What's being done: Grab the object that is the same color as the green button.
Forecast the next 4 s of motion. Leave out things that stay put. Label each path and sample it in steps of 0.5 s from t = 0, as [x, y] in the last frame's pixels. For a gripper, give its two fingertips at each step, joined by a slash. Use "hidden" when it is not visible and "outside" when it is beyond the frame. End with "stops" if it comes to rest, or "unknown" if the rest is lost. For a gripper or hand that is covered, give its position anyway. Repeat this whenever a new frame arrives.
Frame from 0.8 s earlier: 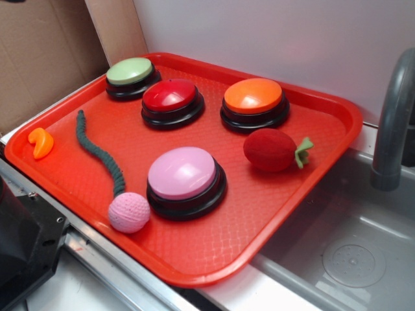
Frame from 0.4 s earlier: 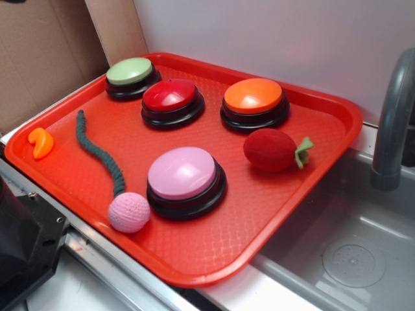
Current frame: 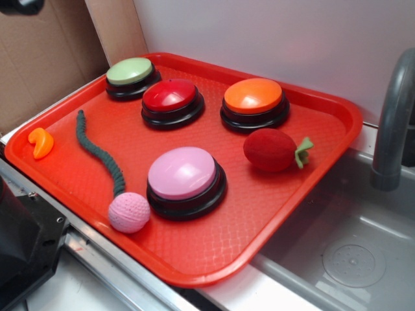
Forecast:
dark green rope: [104, 157] [104, 157] [104, 157] [104, 157] [104, 157] [105, 157] [99, 150] [90, 134] [79, 108]
pink dimpled ball: [129, 213] [129, 213] [129, 213] [129, 213] [129, 213] [129, 213] [136, 216] [142, 219] [137, 218]
robot's right gripper: outside/[38, 17] [14, 65]/[65, 53] [42, 115]/[91, 98] [63, 139]/[108, 121] [69, 151]/[111, 133] [80, 153]/[105, 142] [84, 149]/[98, 142] [69, 93]/[82, 88] [74, 53]/[86, 51]

